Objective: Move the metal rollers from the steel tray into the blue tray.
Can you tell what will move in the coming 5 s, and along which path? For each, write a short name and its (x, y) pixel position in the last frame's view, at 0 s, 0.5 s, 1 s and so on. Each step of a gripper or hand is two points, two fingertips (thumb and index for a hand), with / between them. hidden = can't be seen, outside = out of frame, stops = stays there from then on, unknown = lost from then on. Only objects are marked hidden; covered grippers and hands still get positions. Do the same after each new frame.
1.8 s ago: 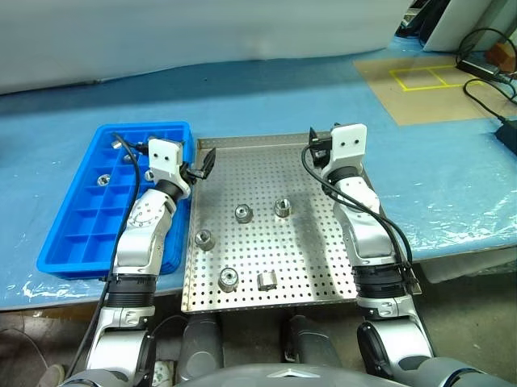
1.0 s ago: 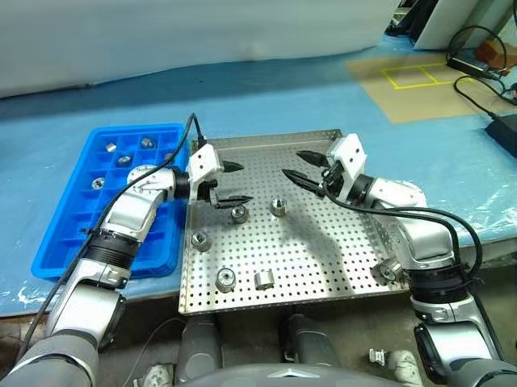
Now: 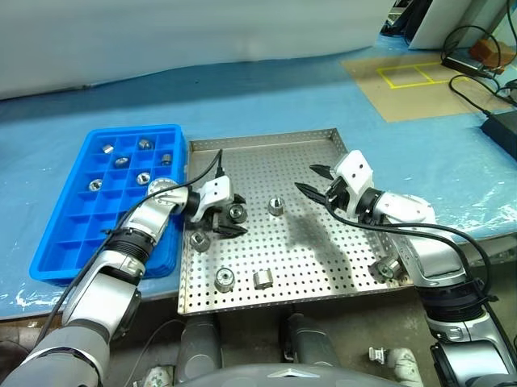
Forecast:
metal roller: (238, 214) (235, 211) (219, 185) (156, 182) (99, 197) (111, 200) hidden (82, 223) (70, 215) (155, 207) (221, 221)
metal roller: (276, 206) (276, 206) (273, 206) (286, 209) hidden (305, 213) (303, 211) (285, 208) stops
metal roller: (200, 241) (199, 241) (196, 243) (208, 239) (226, 233) (227, 233) (222, 234) (206, 239) stops
metal roller: (225, 280) (224, 280) (221, 281) (230, 279) (245, 275) (246, 274) (242, 275) (229, 279) stops
metal roller: (263, 279) (262, 279) (260, 279) (269, 281) (284, 283) (284, 282) (280, 282) (267, 280) stops
left gripper: (246, 201)/(248, 231) (247, 202)/(249, 222) (232, 173)/(238, 189) (155, 168)/(174, 178) (90, 184)/(114, 186) (99, 186)/(124, 188) (169, 144)/(196, 156) (223, 144)/(244, 159) (225, 161)/(243, 178) (220, 164)/(238, 180) (225, 167)/(242, 185)
right gripper: (309, 166)/(294, 183) (312, 169)/(296, 185) (295, 161)/(281, 179) (231, 152)/(222, 173) (190, 152)/(185, 176) (202, 152)/(198, 176) (228, 147)/(219, 169) (275, 159)/(262, 177) (299, 169)/(284, 184) (300, 164)/(284, 180) (297, 163)/(282, 179)
human hand: outside outside outside outside outside outside outside (72, 227)/(88, 214) (64, 221)/(78, 205) (147, 216)/(170, 198) outside

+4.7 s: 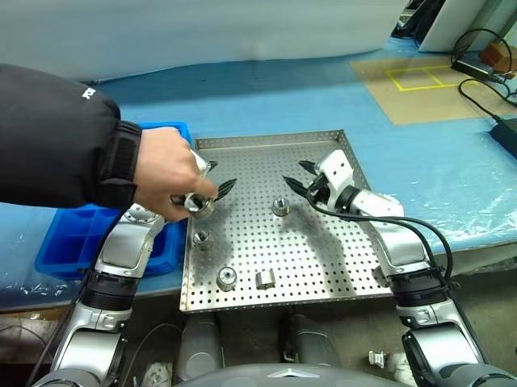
metal roller: (199, 204) (235, 233) (272, 262) (271, 262) (270, 261) (269, 261) (268, 261) (263, 261) (262, 260) (263, 261) (266, 262)
metal roller: (281, 207) (281, 207) (280, 206) (279, 206) (276, 206) (275, 206) (275, 206) (267, 204) (266, 204) (251, 197) (213, 175)
metal roller: (203, 239) (203, 239) (203, 239) (203, 239) (200, 243) (199, 244) (197, 244) stops
metal roller: (265, 279) (263, 279) (261, 279) (260, 279) (258, 278) stops
left gripper: (218, 163)/(237, 179) (229, 170)/(246, 189) (241, 177)/(254, 198) (242, 170)/(255, 192) (253, 172)/(267, 194) (238, 180)/(249, 202) (276, 185)/(283, 210) (277, 187)/(283, 210) (272, 194)/(279, 216) (254, 189)/(263, 204) (215, 165)/(228, 178)
right gripper: (298, 161)/(283, 177) (296, 165)/(281, 180) (294, 168)/(279, 184) (297, 179)/(283, 194) (289, 185)/(274, 201) (294, 175)/(279, 189) (309, 174)/(291, 188) (329, 178)/(309, 190) (333, 179)/(314, 190) (316, 171)/(298, 184) (269, 152)/(255, 169)

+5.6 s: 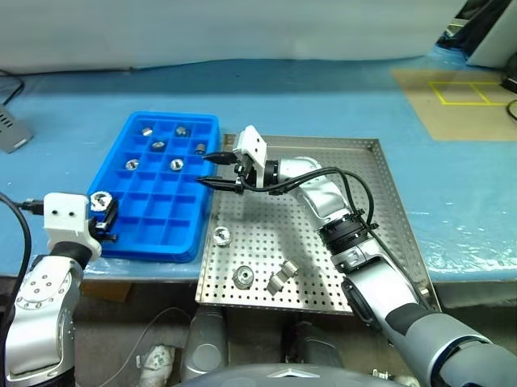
metal roller: (289, 268) (296, 270) (293, 268) (288, 265) (276, 262) (270, 262) (269, 261) (266, 261) (265, 261) (266, 262) (270, 262)
metal roller: (222, 236) (230, 234) (227, 234) (221, 236) (208, 240) (201, 243) (199, 244) (198, 244) (196, 244) (193, 235) (198, 231)
metal roller: (243, 277) (250, 275) (247, 275) (242, 275) (231, 278) (225, 280) stops
metal roller: (275, 284) (282, 285) (279, 283) (274, 281) (264, 279) (258, 280) stops
left gripper: (87, 198)/(115, 199) (94, 190)/(118, 191) (125, 179)/(150, 185) (171, 171)/(192, 189) (222, 194)/(218, 226) (217, 223)/(199, 253) (210, 228)/(195, 257) (206, 234)/(198, 257) (209, 234)/(203, 251) (225, 206)/(222, 224) (211, 196)/(201, 228)
right gripper: (202, 156)/(195, 179) (208, 159)/(202, 181) (220, 156)/(212, 178) (236, 154)/(226, 174) (266, 155)/(253, 172) (275, 159)/(261, 176) (275, 162)/(260, 178) (276, 163)/(261, 179) (275, 162)/(261, 178) (275, 158)/(260, 174) (269, 157)/(255, 173)

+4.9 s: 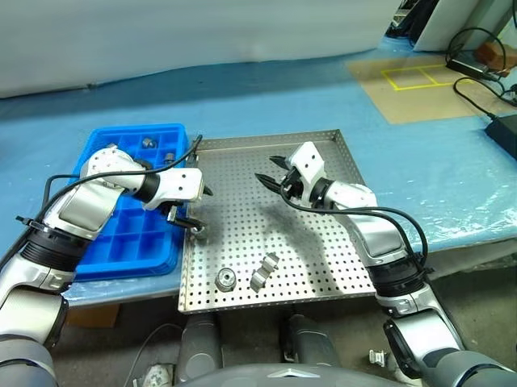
metal roller: (271, 262) (268, 262) (266, 262) (263, 262) (259, 263) (259, 263) (263, 264) (264, 264) (267, 265) (281, 268) (286, 268)
metal roller: (199, 231) (196, 231) (195, 232) (191, 235) (187, 238) (188, 235) (205, 225) (210, 204) (175, 173) (122, 181) (132, 175)
metal roller: (225, 280) (224, 281) (222, 281) (219, 282) (216, 284) (216, 283) (218, 283) (218, 284) (222, 282) (235, 278) (239, 276)
metal roller: (258, 279) (257, 279) (255, 279) (252, 280) (249, 280) (249, 281) (252, 281) (252, 282) (256, 282) (268, 283) (271, 283)
left gripper: (213, 194)/(205, 226) (203, 205)/(187, 239) (203, 216)/(191, 240) (201, 224)/(191, 244) (199, 231)/(192, 249) (200, 229)/(194, 245) (216, 215)/(213, 233) (218, 193)/(221, 209) (177, 159)/(192, 171) (112, 171)/(137, 176) (121, 167)/(142, 170)
right gripper: (269, 157)/(254, 173) (271, 158)/(256, 173) (272, 159)/(258, 175) (273, 159)/(258, 175) (272, 159)/(258, 175) (271, 159)/(258, 175) (271, 158)/(257, 174) (266, 152)/(252, 168) (230, 135)/(218, 154) (188, 139)/(181, 161) (188, 139)/(178, 162)

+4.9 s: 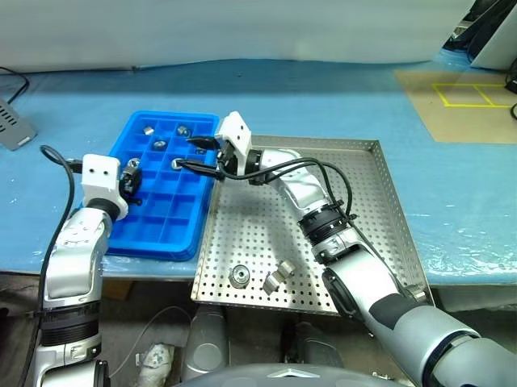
metal roller: (286, 268) (284, 268) (282, 267) (281, 265) (263, 264) (265, 262) stops
metal roller: hidden hidden hidden hidden (71, 230) (76, 226) (81, 223) stops
metal roller: (131, 174) (136, 180) (140, 185) hidden hidden hidden (118, 198) stops
metal roller: (240, 276) (238, 276) (236, 277) (235, 277) (219, 283) (220, 281) (223, 279) (222, 279) (223, 278) (217, 276) (217, 277)
metal roller: (271, 283) (270, 283) (268, 282) (267, 281) (252, 281) (254, 280) stops
left gripper: (120, 167)/(141, 169) (122, 167)/(149, 171) (132, 168)/(162, 174) (209, 146)/(230, 177) (241, 181)/(243, 219) (231, 227)/(226, 272) (231, 241)/(228, 285) (237, 247)/(234, 289) (237, 249)/(235, 290) (231, 251)/(226, 293) (226, 260)/(222, 295)
right gripper: (186, 139)/(176, 162) (197, 138)/(187, 159) (208, 137)/(197, 157) (254, 139)/(243, 160) (289, 169)/(275, 187) (282, 192)/(270, 211) (276, 193)/(265, 212) (282, 193)/(270, 211) stops

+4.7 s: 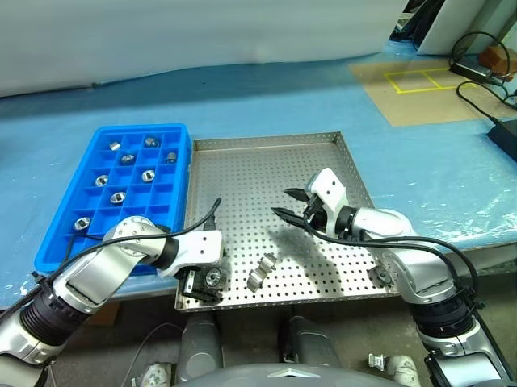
metal roller: (268, 262) (268, 262) (268, 262) (269, 262) (268, 263) (281, 266) (290, 268) (291, 268) (289, 266) (276, 264) (271, 263)
metal roller: (82, 223) (82, 224) (82, 224) (83, 223) (77, 227) hidden (122, 196) (123, 195) hidden (97, 213) (88, 219)
metal roller: (118, 198) (117, 198) (118, 197) (121, 197) hidden hidden (157, 178) (157, 178) (153, 181) (132, 191) (123, 196)
metal roller: (214, 278) (218, 276) (225, 269) (234, 237) (201, 196) (139, 191) (115, 208) (130, 219) (134, 222) (117, 235) (108, 241)
metal roller: (256, 279) (256, 279) (256, 279) (257, 279) (256, 280) (268, 281) (276, 282) (277, 282) (275, 281) (264, 279) (259, 279)
left gripper: (225, 258)/(221, 298) (226, 261)/(222, 292) (230, 258)/(227, 282) (238, 227)/(238, 247) (203, 187)/(211, 201) (133, 182)/(152, 191) (107, 198)/(131, 204) (121, 204)/(147, 213) (173, 196)/(193, 217) (224, 233)/(236, 261) (229, 243)/(239, 272)
right gripper: (284, 190)/(271, 208) (285, 190)/(272, 208) (286, 190)/(273, 207) (282, 183)/(269, 199) (259, 161)/(249, 181) (211, 158)/(207, 182) (198, 159)/(195, 183) (204, 159)/(201, 182) (246, 177)/(242, 200) (272, 227)/(272, 253) (278, 248)/(277, 276)

